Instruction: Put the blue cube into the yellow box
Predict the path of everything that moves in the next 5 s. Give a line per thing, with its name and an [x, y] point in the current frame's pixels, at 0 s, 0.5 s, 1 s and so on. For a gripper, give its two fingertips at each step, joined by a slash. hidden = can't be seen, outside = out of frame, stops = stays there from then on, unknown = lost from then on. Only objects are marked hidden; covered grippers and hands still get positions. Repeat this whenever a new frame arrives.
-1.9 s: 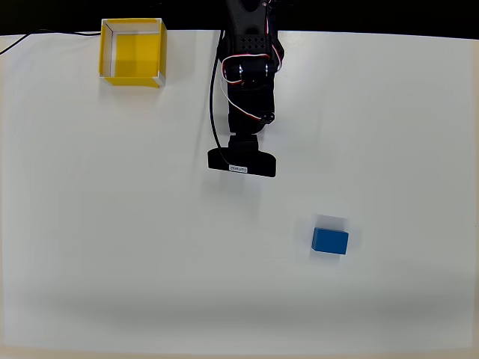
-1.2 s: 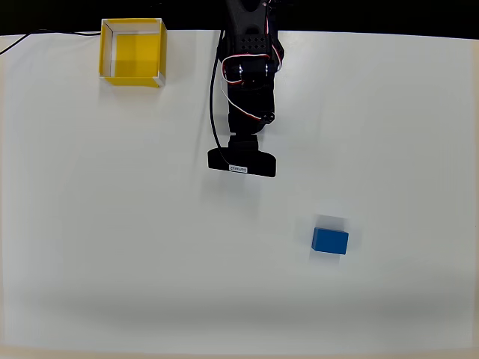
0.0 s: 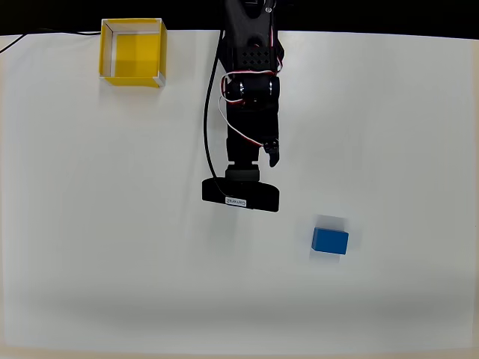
gripper: [248, 166]/[266, 166] [259, 216]/[306, 210] [267, 256]/[318, 236] [285, 275]/[338, 246] [304, 270]/[352, 234] [308, 261]/[352, 224] [308, 259]/[346, 219] [309, 261]/[342, 224] [318, 263]/[339, 240] [323, 264]/[337, 252] [308, 270]/[325, 260]

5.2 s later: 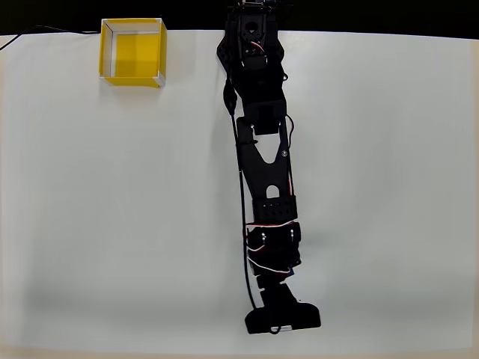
blue cube: hidden [112, 239] [57, 128] [97, 69] [109, 65] [120, 60] [132, 56] stops
gripper: [274, 273]/[293, 266] [110, 252]/[133, 260] [44, 125]/[57, 145] [87, 62]/[93, 84] [113, 35]/[114, 56] [121, 35]/[119, 55] [137, 44]/[135, 71] [118, 25]/[119, 61] [105, 73]/[122, 114] [211, 161]/[237, 166] [239, 143]/[240, 143]

